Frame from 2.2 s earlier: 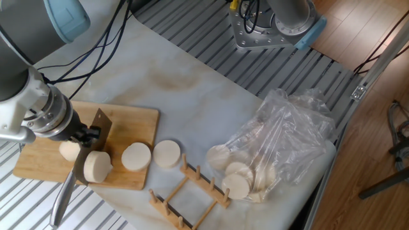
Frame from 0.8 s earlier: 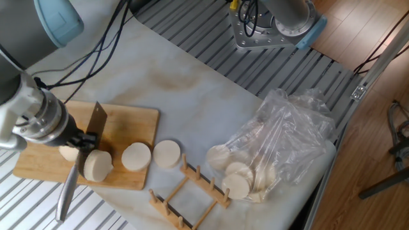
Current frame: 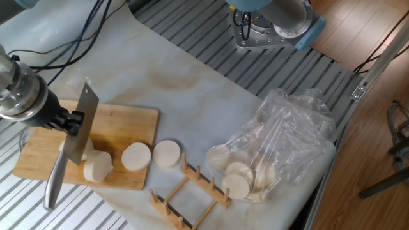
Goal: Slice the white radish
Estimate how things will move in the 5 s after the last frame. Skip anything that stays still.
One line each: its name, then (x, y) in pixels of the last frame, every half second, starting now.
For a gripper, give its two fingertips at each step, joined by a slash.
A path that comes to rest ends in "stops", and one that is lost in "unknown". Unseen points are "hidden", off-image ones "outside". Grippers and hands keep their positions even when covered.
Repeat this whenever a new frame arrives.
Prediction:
steel cleaver: (73, 139) (71, 138) (64, 132) (58, 127) (40, 147) (29, 164) (44, 157) (57, 148) (68, 137) (68, 131) (60, 128)
tapered white radish chunk: (77, 148) (77, 148) (77, 147) (77, 147) (77, 147) (77, 147) (77, 147) (81, 143) (89, 135) (92, 128) (91, 125)
gripper: (76, 131)/(75, 131) (76, 131)/(75, 131) (67, 122)/(66, 122) (60, 116)/(59, 116) (47, 128)/(46, 128) (29, 145)/(28, 145) (39, 146)/(39, 146) (58, 135)/(57, 135) (68, 123)/(68, 123) (72, 115)/(71, 115) (62, 113)/(62, 113)

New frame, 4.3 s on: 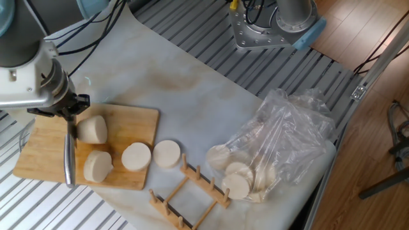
steel cleaver: (72, 132) (63, 129) (56, 126) (56, 120) (64, 118) (69, 119) (70, 117) (72, 113) stops
tapered white radish chunk: (92, 130) (91, 126) (91, 123) stops
gripper: (71, 117)/(71, 117) (68, 114)/(67, 114) (55, 110)/(55, 110) (57, 102)/(56, 102) (67, 101)/(66, 101) (69, 106)/(68, 106) (69, 109)/(68, 109) (71, 104)/(71, 104) (75, 102)/(74, 102) (76, 102)/(76, 102) (73, 104)/(72, 104)

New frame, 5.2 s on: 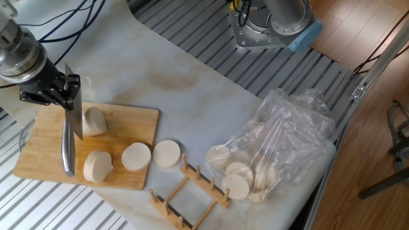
steel cleaver: (73, 114) (73, 116) (72, 115) (71, 115) (73, 116) (74, 115) (75, 115) (76, 115) (77, 115) (77, 118) (79, 121)
gripper: (72, 106)/(71, 106) (72, 108)/(71, 108) (71, 107)/(71, 107) (69, 107)/(69, 108) (72, 107)/(71, 108) (73, 107)/(72, 107) (74, 109)/(73, 109) (75, 111)/(74, 111) (75, 114)/(74, 114) (73, 120)/(73, 120) (73, 123)/(73, 123)

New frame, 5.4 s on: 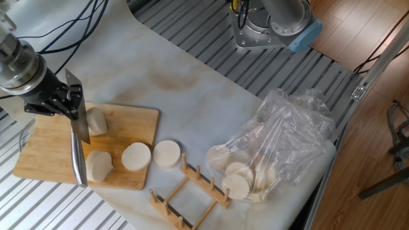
steel cleaver: (79, 121) (79, 121) (79, 121) (80, 121) (81, 121) (80, 121) (77, 124) (76, 131) (76, 133) (77, 132) (79, 124)
tapered white radish chunk: (91, 121) (91, 121) (91, 121) (91, 121) (91, 121) (91, 121) (88, 125) (87, 131) (87, 132) (87, 132) (87, 121)
gripper: (73, 122)/(72, 122) (73, 115)/(73, 115) (74, 110)/(73, 110) (74, 109)/(74, 109) (78, 115)/(77, 115) (79, 117)/(79, 117) (76, 119)/(76, 119) (74, 125)/(73, 125) (75, 121)/(74, 121) (77, 119)/(76, 119) (81, 122)/(80, 122)

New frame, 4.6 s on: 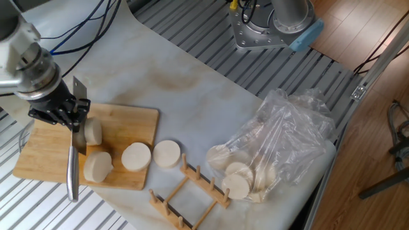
steel cleaver: (77, 132) (79, 121) (76, 130) (73, 136) (70, 159) (68, 158) (67, 156) (70, 156) stops
tapered white radish chunk: (87, 132) (88, 119) (85, 128) (83, 135) (82, 144) stops
gripper: (78, 120)/(78, 120) (80, 122)/(80, 122) (77, 125)/(77, 125) (74, 130)/(69, 131) (83, 130)/(66, 132) (83, 127)/(67, 129) (70, 131)/(57, 132) (76, 130)/(63, 131) (85, 118)/(75, 119) stops

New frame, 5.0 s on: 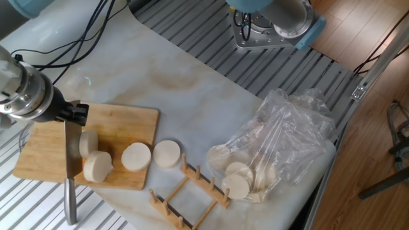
steel cleaver: (73, 155) (73, 155) (77, 154) (78, 154) (78, 156) (79, 158) (79, 160) stops
gripper: (85, 121)/(73, 120) (84, 123)/(74, 122) (82, 120)/(79, 120) (81, 118)/(81, 118) (80, 121)/(80, 121) (76, 128)/(76, 128) (76, 128)/(76, 128) (78, 126)/(77, 126) (78, 132)/(77, 132) (79, 129)/(78, 129) (79, 127)/(79, 127)

